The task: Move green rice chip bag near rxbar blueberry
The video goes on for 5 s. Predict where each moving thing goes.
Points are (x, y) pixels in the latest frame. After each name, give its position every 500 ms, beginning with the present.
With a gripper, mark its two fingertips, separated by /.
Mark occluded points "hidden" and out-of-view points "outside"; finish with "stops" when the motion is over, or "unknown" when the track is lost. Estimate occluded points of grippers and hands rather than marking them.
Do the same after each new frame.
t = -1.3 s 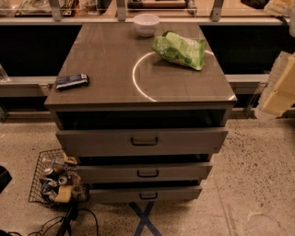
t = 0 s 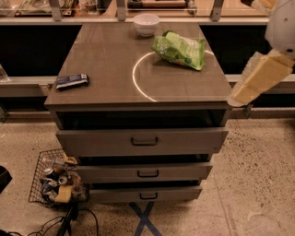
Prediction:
robot gripper with yellow fingers: (232, 102)/(254, 5) (211, 67)/(235, 5) (203, 52)/(227, 5) (200, 48)/(224, 6) (194, 49)/(221, 15) (189, 55)/(214, 22) (180, 59)/(202, 30) (171, 61)/(191, 36) (166, 61)/(186, 36) (164, 60)/(183, 38) (166, 59)/(181, 41)

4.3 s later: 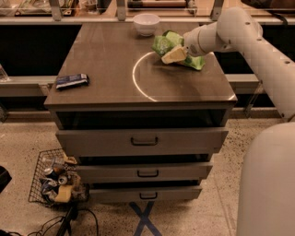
green rice chip bag: (180, 51) (178, 51) (177, 51) (177, 50) (171, 47) (162, 42) (152, 40) (139, 53) (128, 62) (120, 69) (115, 71)
robot gripper with yellow fingers: (164, 61)/(183, 37) (165, 59)/(181, 40) (167, 58)/(179, 43) (167, 56)/(178, 44) (162, 51)/(172, 39) (154, 45)/(163, 33) (144, 43)/(153, 29) (132, 56)/(140, 41) (121, 66)/(129, 49) (112, 72)/(120, 54) (108, 75)/(115, 56)

